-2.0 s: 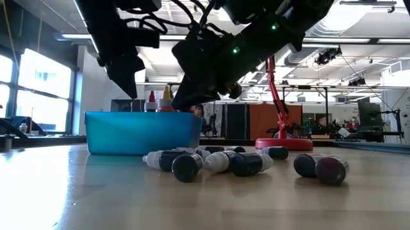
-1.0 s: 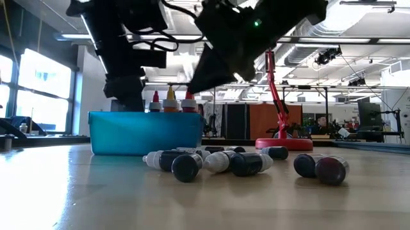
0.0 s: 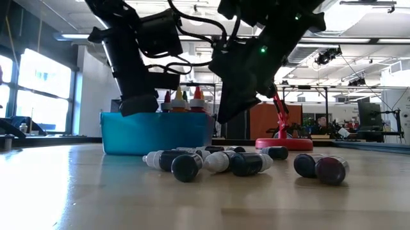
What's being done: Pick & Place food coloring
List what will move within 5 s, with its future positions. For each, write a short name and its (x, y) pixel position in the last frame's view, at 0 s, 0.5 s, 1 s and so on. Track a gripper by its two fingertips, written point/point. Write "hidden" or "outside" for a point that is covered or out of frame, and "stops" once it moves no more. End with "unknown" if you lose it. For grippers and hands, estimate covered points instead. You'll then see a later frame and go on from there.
blue plastic bin: (157, 134) (167, 134) stops
large bottle with crimson cap: (167, 119) (177, 119) stops
large bottle with green cap: (184, 119) (195, 119) stops
large bottle with amber cap: (202, 119) (211, 119) stops
small dark bottle with white cap: (274, 153) (274, 153) (274, 153) (274, 153) (274, 153) (274, 153) (272, 153) (271, 153) (267, 144) (247, 111) hidden
robot's left gripper: (155, 139)/(155, 139) (164, 138)/(164, 138) (163, 139)/(163, 139) (153, 117)/(153, 117) (151, 77)/(151, 77) (147, 84)/(147, 84) (155, 95)/(149, 90) (151, 121)/(139, 118) (156, 120)/(145, 117) (148, 79)/(139, 75) (151, 53)/(144, 47)
robot's right gripper: (219, 122)/(219, 122) (219, 123)/(219, 123) (223, 125)/(223, 125) (227, 90)/(227, 90) (254, 95)/(254, 96) (276, 123)/(280, 123) (275, 145)/(279, 144) (267, 147)/(272, 147) (271, 163)/(273, 161) (225, 92)/(228, 94) (192, 84)/(196, 86)

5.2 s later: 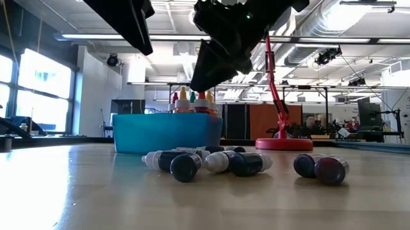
small navy bottle with white cap: (166, 160) (166, 160) (158, 159) (149, 157) (141, 154) (137, 154) (136, 155) (132, 154) stops
small dark bottle with white cap: (194, 157) (194, 157) (194, 157) (194, 156) (193, 156) (161, 156) (121, 156) (91, 156) (84, 156) (85, 156) (89, 156)
robot's left gripper: (151, 53)/(143, 48) (153, 75)/(143, 70) (176, 149)/(165, 156) (187, 152)/(179, 159) (188, 136)/(178, 144) (202, 140)/(192, 144) (200, 159)/(189, 165) (192, 122)/(182, 124) (117, 123)/(119, 123) (103, 130)/(113, 129) (81, 160)/(89, 163)
robot's right gripper: (192, 88)/(196, 89) (197, 58)/(201, 63) (233, 36)/(234, 44) (254, 35)/(253, 43) (267, 65)/(266, 70) (266, 64)/(265, 69) (266, 64)/(265, 69) (264, 63)/(263, 68) (260, 62)/(260, 66) (253, 60)/(255, 63) (250, 59)/(253, 61)

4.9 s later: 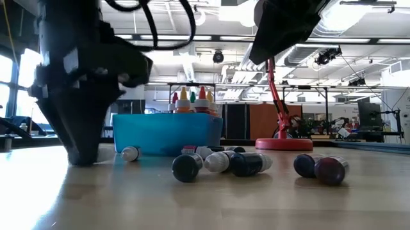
blue plastic bin: (167, 134) (167, 134) (167, 134) (167, 134) (167, 134) (167, 134) (167, 134) (166, 134) (162, 134) (159, 134) (156, 134)
large bottle with crimson cap: (175, 119) (175, 119) (175, 119) (175, 119) (175, 119) (175, 119) (175, 119) (174, 119) (171, 119) (169, 119) (167, 119)
large bottle with green cap: (193, 119) (193, 119) (193, 119) (193, 119) (193, 119) (193, 119) (193, 119) (192, 119) (189, 119) (186, 119) (184, 119)
small navy bottle with white cap: (130, 153) (131, 153) (150, 153) stops
small dark bottle with white cap: (88, 156) (94, 155) (107, 153) (120, 89) (140, 73) (145, 80) (151, 93) hidden hidden hidden hidden
robot's left gripper: (82, 158)/(91, 160) (91, 160)/(97, 164) (100, 156)/(103, 158) (117, 70)/(119, 72) (138, 77)/(141, 79) (138, 79)/(141, 81) (146, 105)/(150, 107) (147, 124)/(150, 126) (141, 125)/(143, 128) (145, 124)/(147, 126) (142, 124)/(144, 129)
robot's right gripper: (251, 59)/(253, 62) (249, 58)/(252, 60) (257, 59)/(257, 64) (266, 52)/(264, 61) (258, 45)/(257, 55) (253, 39)/(252, 50) stops

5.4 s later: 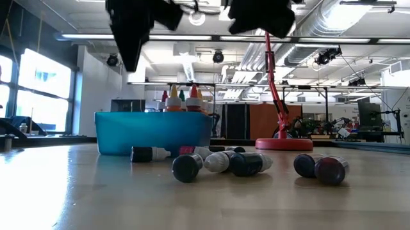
small dark bottle with white cap: (234, 153) (234, 153) (235, 153) (238, 153) (241, 153) (236, 135) (175, 53) (154, 80) hidden hidden hidden
robot's left gripper: (134, 76)/(132, 76) (119, 23)/(118, 20) (64, 87)/(65, 84) (60, 96)/(60, 95) (52, 99)/(51, 97) (56, 95)/(56, 85) (64, 86)/(66, 68) (65, 85)/(67, 67) (65, 85)/(67, 67) (65, 85)/(66, 67) (71, 84)/(74, 68)
robot's right gripper: (229, 19)/(230, 31) (217, 33)/(222, 43) (229, 145)/(237, 147) (236, 156)/(244, 157) (244, 158)/(247, 159) (245, 145)/(247, 146) (166, 43)/(170, 49) (147, 77)/(151, 79) (143, 97)/(150, 98) (153, 45)/(158, 50) (243, 59)/(235, 63)

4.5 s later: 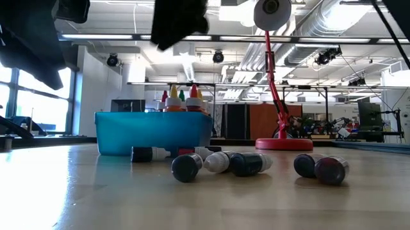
small navy bottle with white cap: (149, 154) (149, 154) (149, 154) (149, 154) (149, 154) (149, 154) (149, 154) (149, 154) (152, 154) (143, 137) (128, 102)
robot's left gripper: (65, 85)/(66, 67) (71, 84)/(74, 68) (92, 75)/(95, 59) (109, 73)/(112, 62) (139, 78)/(133, 58) (153, 130)/(158, 131) (143, 139)/(149, 141) (141, 160)/(146, 165) (145, 159)/(148, 162) (137, 123)/(138, 122) (122, 89)/(123, 90)
robot's right gripper: (153, 45)/(158, 50) (243, 59)/(235, 63) (318, 69)/(304, 72) (313, 65)/(301, 75) (305, 96)/(296, 101) (295, 85)/(286, 90) (297, 82)/(287, 88) (297, 79)/(286, 86) (297, 79)/(286, 86) (296, 78)/(286, 86) (293, 74)/(284, 82)

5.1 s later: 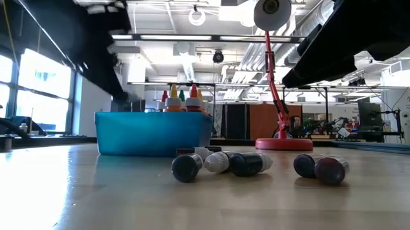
small dark purple bottle: (311, 165) (311, 165) (310, 165) (303, 163) (295, 158) (206, 80) (159, 77) (140, 106) hidden hidden hidden
small red bottle with white cap: (332, 170) (343, 170) (355, 170) (359, 169) (351, 169) stops
robot's left gripper: (123, 95)/(125, 96) (134, 108)/(137, 109) (154, 81)/(158, 80) (153, 82)/(157, 80) (153, 82)/(156, 81) (139, 51)/(141, 49) (144, 4)/(148, 0) (138, 7)/(141, 4) (129, 11)/(132, 8) (92, 35)/(92, 35) (58, 52)/(57, 51)
robot's right gripper: (293, 74)/(283, 82) (284, 62)/(271, 72) (325, 124)/(295, 125) (321, 174)/(294, 166) (303, 175)/(285, 170) (212, 100)/(208, 100) (156, 75)/(160, 75) (135, 105)/(140, 102) (149, 58)/(153, 55) (311, 19)/(291, 32) (386, 141)/(350, 135)

